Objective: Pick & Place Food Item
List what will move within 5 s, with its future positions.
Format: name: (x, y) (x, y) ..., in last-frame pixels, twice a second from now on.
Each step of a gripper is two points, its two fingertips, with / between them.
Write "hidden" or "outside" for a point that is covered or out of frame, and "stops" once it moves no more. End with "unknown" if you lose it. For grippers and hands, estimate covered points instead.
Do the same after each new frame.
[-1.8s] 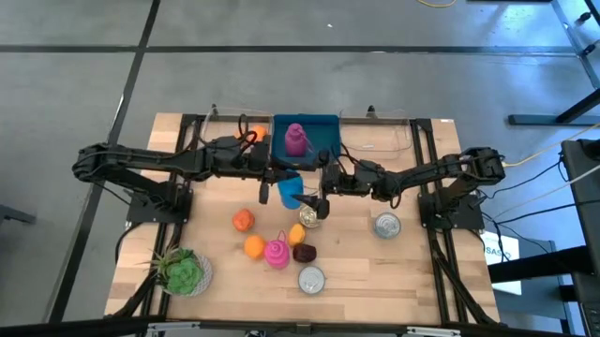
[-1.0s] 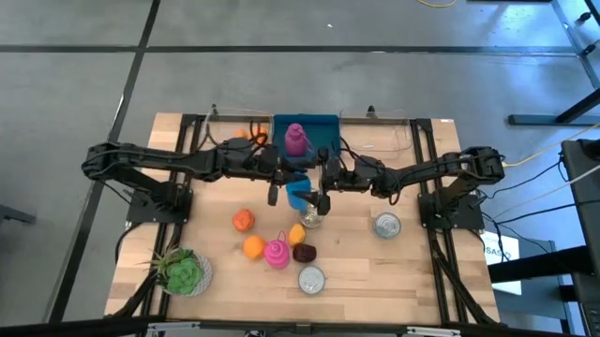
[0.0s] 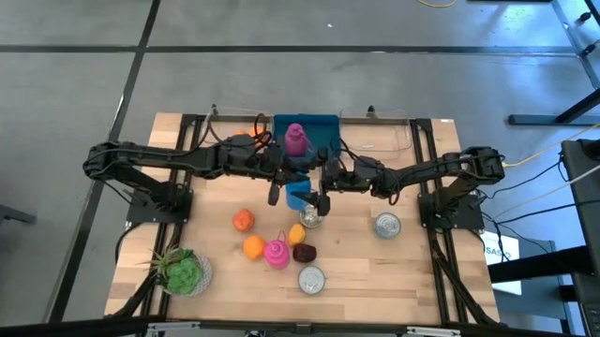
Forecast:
blue bottle: (298, 192) (298, 192) (297, 193) (297, 192) (297, 192) (297, 192) (300, 170) (313, 143) (321, 126) (320, 123) (310, 124)
robot's left gripper: (308, 172)/(308, 173) (308, 172)/(308, 174) (308, 172)/(308, 174) (308, 171)/(308, 174) (309, 166)/(309, 176) (300, 148)/(301, 165) (286, 152)/(287, 169) (287, 169)/(287, 184) (286, 181)/(285, 196) stops
robot's right gripper: (290, 191)/(291, 166) (291, 190)/(291, 170) (291, 187)/(291, 172) (291, 187)/(291, 172) (291, 187)/(291, 173) (291, 186)/(291, 172) (292, 163)/(295, 150) (306, 133)/(311, 120) (318, 108)/(325, 98) (314, 111)/(321, 101) (298, 111)/(304, 102)

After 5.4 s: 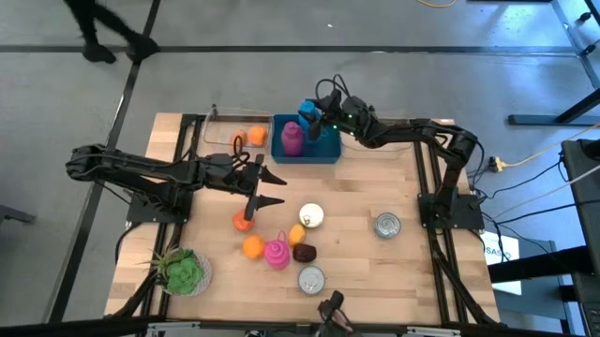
robot's right gripper: (299, 110)/(306, 101) (302, 113)/(309, 104) (303, 113)/(310, 104) (303, 112)/(310, 103) (302, 107)/(310, 98) (302, 104)/(310, 95) (302, 102)/(310, 94) (300, 105)/(309, 95) (298, 104)/(309, 92) (289, 117)/(296, 98) (306, 146)/(313, 123)

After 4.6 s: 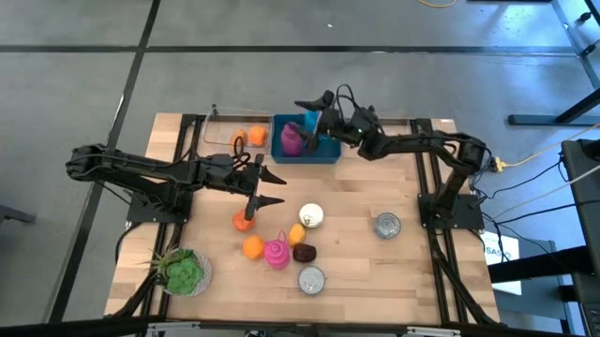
robot's left gripper: (286, 183)/(284, 198) (286, 179)/(285, 195) (286, 180)/(285, 195) (285, 185)/(285, 200) (280, 195)/(279, 211) (274, 199)/(272, 215) (272, 221)/(267, 238) (263, 224)/(258, 241) (255, 218)/(252, 235) (260, 230)/(256, 247) (264, 245)/(260, 262)
robot's right gripper: (287, 122)/(294, 102) (313, 154)/(319, 131) (328, 189)/(327, 168) (321, 204)/(317, 183) (316, 224)/(313, 202) (316, 224)/(313, 203) (314, 215)/(313, 194) (290, 228)/(289, 205) (287, 255)/(282, 232) stops

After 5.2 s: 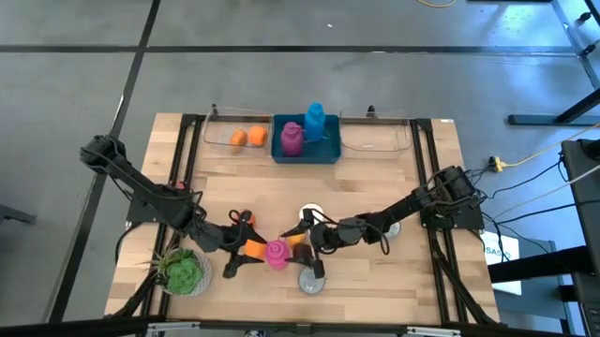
bright pink bottle: (277, 254) (277, 253) (277, 253) (277, 253) (277, 253) (277, 253) (277, 253) (277, 252) (277, 251) (280, 241) (286, 219)
robot's left gripper: (266, 246)/(262, 263) (266, 239)/(262, 255) (269, 236)/(266, 253) (279, 237)/(275, 254) (281, 241)/(277, 258) (281, 241)/(277, 257) (280, 245)/(278, 254) (279, 248)/(279, 251) (279, 247)/(279, 249) (277, 241)/(276, 242) (286, 219)/(286, 221)
robot's right gripper: (284, 258)/(281, 236) (284, 258)/(281, 235) (284, 257)/(281, 235) (284, 257)/(282, 234) (284, 257)/(282, 234) (284, 257)/(282, 234) (284, 257)/(282, 234) (284, 257)/(282, 234) (284, 257)/(282, 234) (282, 254)/(280, 231) (280, 229)/(280, 205)

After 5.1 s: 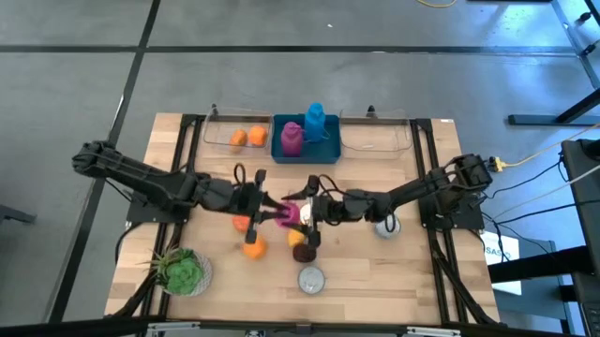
bright pink bottle: (287, 214) (292, 204) (293, 203) (293, 203) (292, 204) (292, 203) (293, 203) (306, 187) (317, 171) (329, 154) (329, 143)
robot's left gripper: (289, 211)/(289, 213) (294, 193)/(294, 195) (295, 188)/(294, 190) (294, 188)/(294, 190) (294, 187)/(293, 189) (294, 186)/(294, 189) (295, 179)/(294, 191) (277, 165)/(277, 182) (273, 174)/(273, 190) (272, 182)/(271, 197) (271, 185)/(270, 199)
robot's right gripper: (281, 223)/(281, 199) (282, 211)/(282, 187) (279, 207)/(279, 184) (279, 205)/(279, 186) (279, 204)/(279, 187) (279, 202)/(279, 187) (279, 202)/(280, 187) (291, 186)/(294, 171) (310, 172)/(315, 159) (326, 146)/(333, 136) (311, 127)/(318, 117)

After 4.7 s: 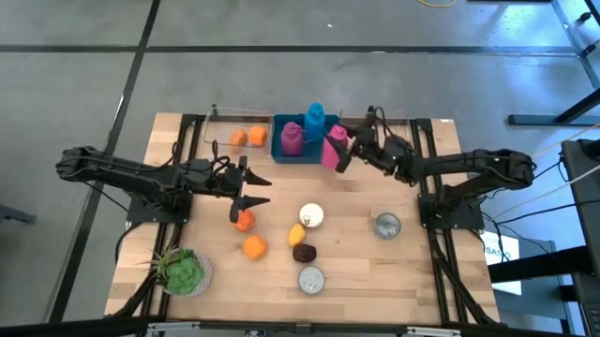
bright pink bottle: (334, 148) (326, 140) (319, 134) (317, 138) stops
robot's left gripper: (271, 184)/(270, 198) (271, 185)/(270, 199) (271, 185)/(270, 199) (271, 185)/(270, 199) (271, 185)/(270, 199) (271, 185)/(270, 199) (271, 185)/(270, 199) (271, 185)/(270, 200) (270, 184)/(269, 199) (262, 191)/(261, 205) (248, 206)/(248, 217)
robot's right gripper: (326, 134)/(333, 125) (307, 125)/(314, 116) (309, 120)/(316, 111) (305, 125)/(313, 117) (304, 128)/(312, 119) (303, 131)/(311, 122) (301, 134)/(312, 122) (301, 134)/(312, 118) (317, 145)/(328, 126) (331, 184)/(339, 165) (317, 205)/(324, 187)

